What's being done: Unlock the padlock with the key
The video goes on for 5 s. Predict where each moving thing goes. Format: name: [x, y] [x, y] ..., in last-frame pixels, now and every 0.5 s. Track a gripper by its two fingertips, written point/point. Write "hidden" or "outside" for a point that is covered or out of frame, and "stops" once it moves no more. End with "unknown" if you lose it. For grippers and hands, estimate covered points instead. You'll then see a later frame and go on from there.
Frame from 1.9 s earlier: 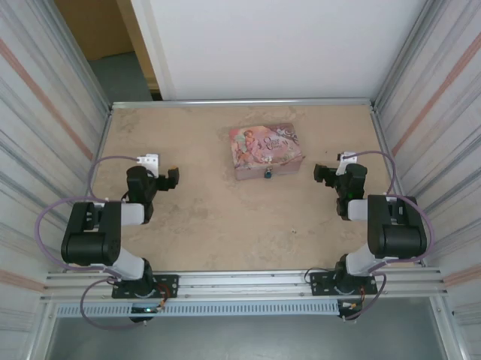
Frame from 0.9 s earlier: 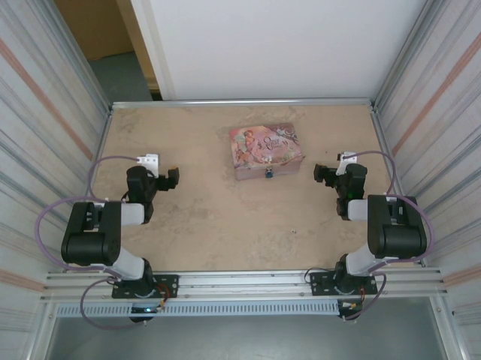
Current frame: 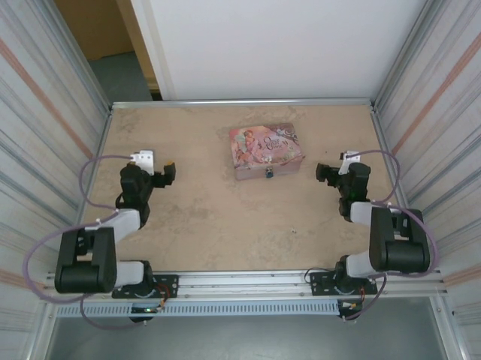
pink decorated tin box: [266, 151] [266, 151] [266, 151] [266, 151] [266, 151] [267, 151] [263, 152] [256, 155] [250, 161] [243, 166] [243, 166]
small blue padlock: [268, 174] [268, 174] [268, 174] [268, 174] [268, 174] [268, 174] [264, 176] [256, 179] [247, 184] [238, 190] [236, 190]
robot's left gripper: [144, 161]/[170, 163] [139, 157]/[165, 154] [181, 164]/[204, 160] [214, 161]/[233, 153] [228, 158]/[244, 148] [233, 154]/[248, 145] [233, 154]/[248, 145] [225, 154]/[240, 144] [216, 157]/[233, 148] [212, 159]/[229, 150] [195, 153]/[213, 144]
robot's right gripper: [323, 164]/[348, 166] [332, 155]/[356, 161] [324, 151]/[341, 163] [304, 143]/[320, 155] [291, 138]/[307, 149] [285, 140]/[301, 150] [281, 142]/[297, 151] [271, 153]/[288, 161] [258, 167]/[278, 173] [254, 174]/[274, 179] [270, 172]/[292, 176]

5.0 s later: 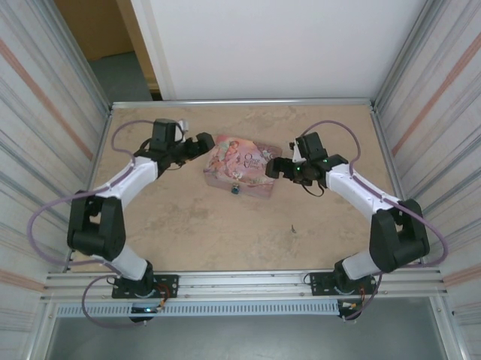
small metal key: [293, 230] [293, 230] hidden hidden hidden hidden hidden hidden hidden [265, 174] [264, 172]
robot's left gripper: [196, 153]/[213, 144] [183, 187]/[202, 179] [177, 204]/[196, 193] [177, 206]/[196, 195] [177, 206]/[196, 195] [177, 206]/[196, 195] [175, 205]/[193, 194] [175, 201]/[192, 190] [203, 182]/[219, 178] [237, 170]/[250, 168] [253, 169]/[262, 167]
robot's right gripper: [269, 172]/[292, 176] [285, 201]/[305, 204] [287, 224]/[301, 225] [290, 231]/[299, 231] [291, 231]/[298, 231] [293, 232]/[297, 232] [295, 232]/[295, 232] [289, 219]/[289, 219] [276, 188]/[276, 188] [268, 174]/[268, 174] [266, 173]/[266, 173]

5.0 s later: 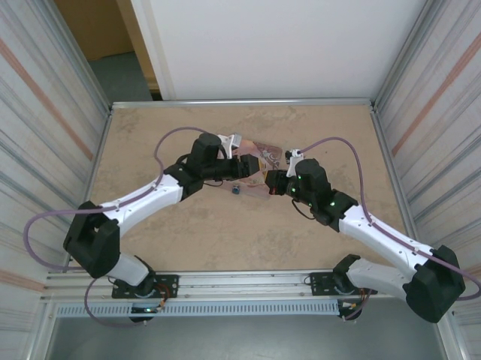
small metal key: [264, 172] [264, 172] [260, 171] [243, 165] [236, 169] [236, 173] [236, 173] [235, 173] [235, 173] [237, 174] [247, 172]
robot's left gripper: [253, 169]/[262, 167] [260, 169]/[264, 167] [262, 168]/[262, 168] [243, 159]/[243, 159] [234, 167]/[234, 167] [235, 169]/[235, 169] [235, 169]/[235, 169] [235, 169]/[235, 169] [235, 169]/[235, 169] [227, 164]/[234, 169] [202, 183]/[216, 186]
robot's right gripper: [266, 173]/[266, 173] [266, 173]/[266, 173] [266, 173]/[266, 173] [277, 166]/[284, 167] [255, 169]/[259, 166] [241, 176]/[245, 174] [236, 178]/[239, 175] [235, 176]/[236, 175] [236, 176]/[236, 176] [239, 177]/[239, 177] [252, 173]/[252, 173]

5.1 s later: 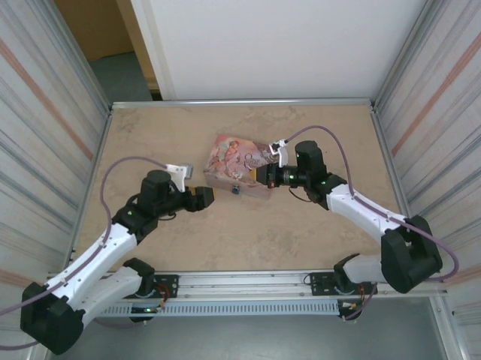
robot's left gripper: [201, 191]/[215, 192] [200, 199]/[214, 198] [204, 202]/[218, 199] [215, 198]/[227, 194] [227, 195]/[239, 193] [232, 189]/[243, 189] [234, 191]/[244, 191] [236, 192]/[246, 191] [239, 192]/[247, 191] [241, 192]/[245, 192] [237, 194]/[241, 193]

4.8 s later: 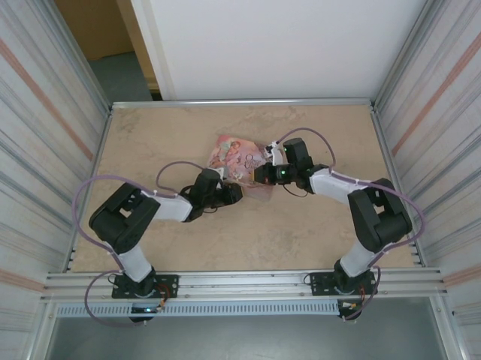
small metal key: [250, 174] hidden hidden hidden [251, 199] [251, 197] stops
robot's right gripper: [252, 176]/[252, 176] [259, 186]/[259, 186] [265, 209]/[265, 209] [262, 212]/[262, 212] [255, 208]/[255, 208] [255, 200]/[255, 200] [253, 199]/[253, 199] [254, 197]/[254, 197] [252, 195]/[252, 195] [255, 198]/[255, 198] [255, 198]/[255, 198]

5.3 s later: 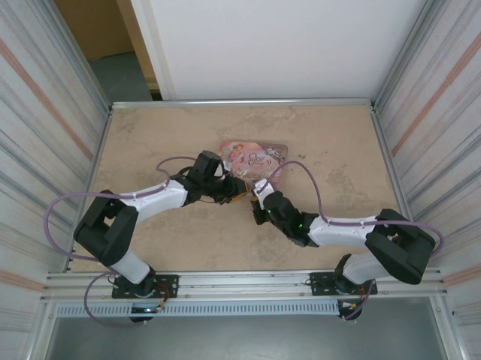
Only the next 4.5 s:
robot's right gripper: [254, 198]/[254, 198] [254, 199]/[254, 199] [253, 198]/[253, 198] [252, 196]/[252, 196] [251, 193]/[251, 193] [250, 194]/[250, 194] [249, 194]/[249, 194] [248, 193]/[248, 193] [246, 189]/[246, 189] [247, 195]/[247, 195]

